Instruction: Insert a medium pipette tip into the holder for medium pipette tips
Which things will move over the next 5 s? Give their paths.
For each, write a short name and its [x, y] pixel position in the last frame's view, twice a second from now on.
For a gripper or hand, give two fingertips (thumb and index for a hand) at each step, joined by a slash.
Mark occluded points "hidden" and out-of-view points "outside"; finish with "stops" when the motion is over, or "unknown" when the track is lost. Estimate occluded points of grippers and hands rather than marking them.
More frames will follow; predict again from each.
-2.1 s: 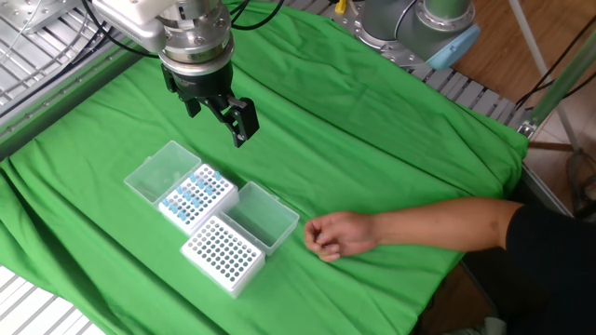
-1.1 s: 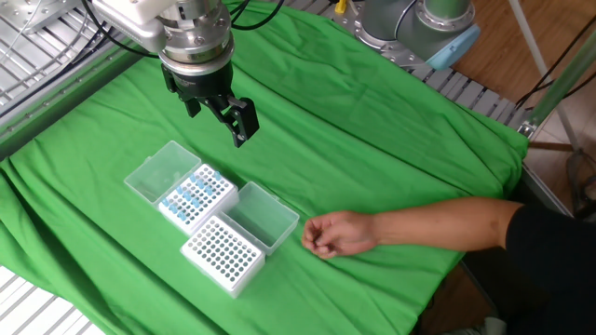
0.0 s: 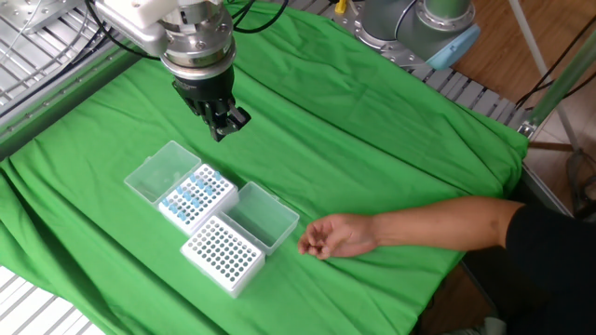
human hand: [322, 257]/[301, 251] [324, 255]/[302, 254] [325, 254]/[302, 256] [322, 251]/[305, 254] [321, 261]/[304, 252] [319, 243]/[310, 244] [324, 252]/[309, 246] [312, 232]/[313, 242] [322, 242]/[311, 238] [321, 241]/[310, 234] [315, 238]/[311, 231]
gripper: [220, 136]/[220, 135] [225, 139]/[225, 139] [227, 148]/[227, 148] [225, 153]/[224, 153] [228, 151]/[216, 145] [230, 152]/[213, 144] [229, 160]/[211, 153] [224, 168]/[206, 161] [223, 174]/[206, 167] [224, 176]/[207, 169] [225, 178]/[208, 171]

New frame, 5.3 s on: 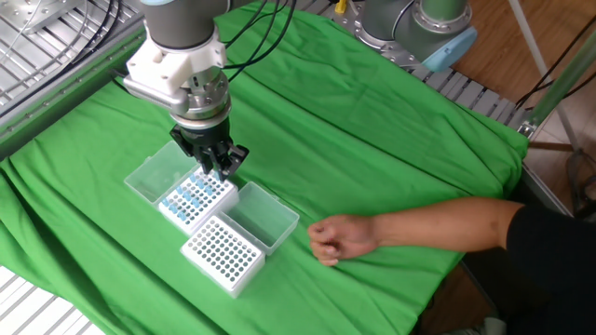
blue pipette tip: [219, 180] [219, 180] [219, 180] [218, 178] [218, 173] [220, 165] [229, 163] [241, 166] [240, 169] [247, 172] [250, 175]
human hand: [311, 236]/[312, 230] [318, 240]/[311, 234] [324, 244]/[311, 238] [325, 245]/[311, 239] [326, 258]/[308, 246] [327, 261]/[306, 250] [326, 260]/[305, 253] [326, 257]/[304, 253] [327, 261]/[304, 256] [328, 265]/[304, 258] [331, 265]/[304, 260]
gripper: [225, 179]/[209, 172] [226, 180]/[212, 174] [220, 179]/[216, 177] [218, 176]/[217, 176] [219, 168]/[219, 168] [219, 158]/[219, 158] [226, 152]/[226, 152] [242, 156]/[242, 156] [238, 160]/[237, 159] [253, 159]/[252, 159] [255, 163]/[254, 163]

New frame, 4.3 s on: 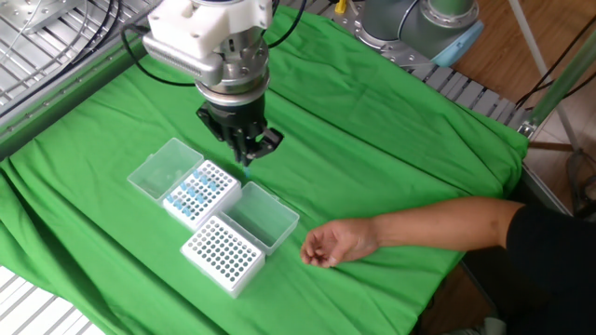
blue pipette tip: [246, 170] [249, 174] [241, 187] [218, 210] [200, 218] [198, 219] [194, 226] [192, 232] [192, 232] [196, 227] [204, 219]
human hand: [327, 265]/[304, 258] [330, 265]/[304, 260] [328, 261]/[305, 259] [322, 254]/[308, 257] [326, 256]/[309, 258] [319, 251]/[302, 245] [307, 242]/[285, 224] [308, 243]/[286, 228] [309, 244]/[287, 231] [308, 246]/[286, 233] [306, 248]/[284, 235]
gripper: [246, 160]/[246, 160] [257, 159]/[256, 159] [244, 181]/[243, 181] [219, 205]/[219, 204] [203, 212]/[203, 212] [201, 212]/[201, 212] [197, 222]/[196, 221] [195, 228]/[194, 228] [194, 228]/[193, 228] [198, 218]/[198, 218] [206, 213]/[205, 213]

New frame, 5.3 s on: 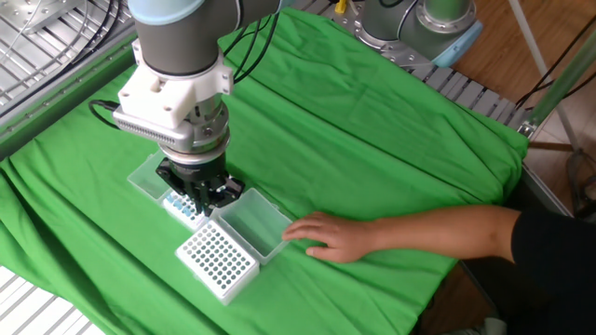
blue pipette tip: [206, 217] [207, 218] [208, 221] [209, 226] [210, 229] stops
human hand: [305, 251]/[283, 237] [306, 251]/[282, 237] [306, 251]/[282, 237] [306, 251]/[282, 237] [306, 251]/[282, 237] [306, 251]/[282, 237] [306, 251]/[282, 237] [306, 247]/[283, 233] [291, 222]/[276, 205] [240, 193]/[225, 159] [237, 198]/[219, 161]
gripper: [208, 211]/[207, 211] [208, 212]/[208, 212] [209, 216]/[208, 215] [219, 213]/[200, 208] [216, 206]/[200, 202] [227, 189]/[211, 185] [233, 181]/[214, 176] [241, 180]/[221, 173] [233, 180]/[216, 175] [229, 184]/[212, 179] [225, 188]/[208, 183]

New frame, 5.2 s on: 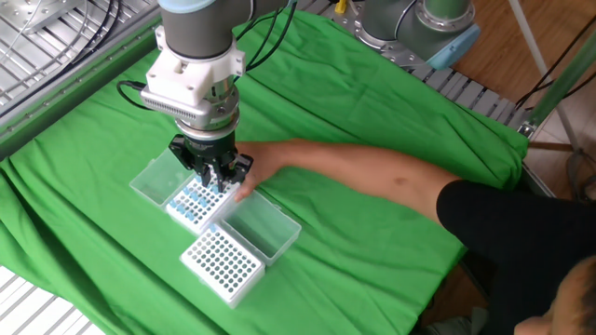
mostly empty white tip box with clear lid: [240, 248] [240, 248] [240, 248] [240, 248] [240, 248] [240, 248] [240, 248] [240, 248] [241, 247] [249, 235] [262, 217]
blue pipette tip: [214, 232] [214, 232] [214, 232] [214, 232] [214, 232] [214, 232] [214, 232] [214, 232] [215, 231] [224, 220] [237, 203]
human hand: [236, 200]/[217, 161] [236, 202]/[217, 164] [248, 197]/[232, 166] [261, 191]/[246, 167] [267, 188]/[255, 170] [265, 189]/[255, 172] [265, 189]/[256, 175] [265, 190]/[258, 179] [278, 210]/[273, 201] [298, 232]/[298, 220] [302, 216]/[309, 199]
gripper: [224, 189]/[208, 184] [224, 192]/[208, 187] [224, 194]/[208, 188] [222, 193]/[206, 188] [223, 193]/[207, 188] [224, 193]/[208, 188] [224, 195]/[209, 190] [222, 197]/[209, 193] [218, 196]/[214, 195] [216, 190]/[215, 190] [214, 181]/[213, 181]

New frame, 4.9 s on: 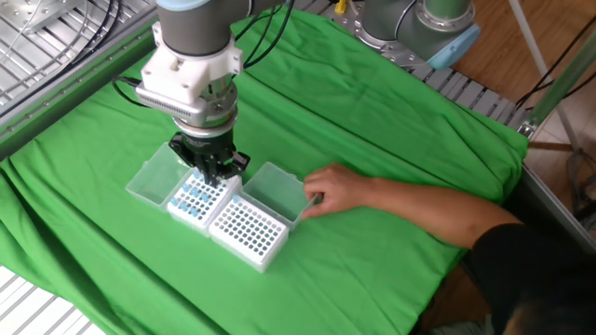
blue pipette tip: [213, 187] [215, 185] [218, 183] [221, 183] [227, 191] [228, 195] [229, 199] [231, 200] [235, 205] stops
gripper: [214, 183]/[214, 183] [212, 174]/[211, 174] [215, 170]/[214, 170] [224, 176]/[223, 176] [229, 185]/[228, 185] [229, 191]/[228, 191] [231, 193]/[230, 193] [232, 195]/[231, 195] [244, 198]/[227, 191] [235, 186]/[218, 181] [226, 180]/[208, 176]

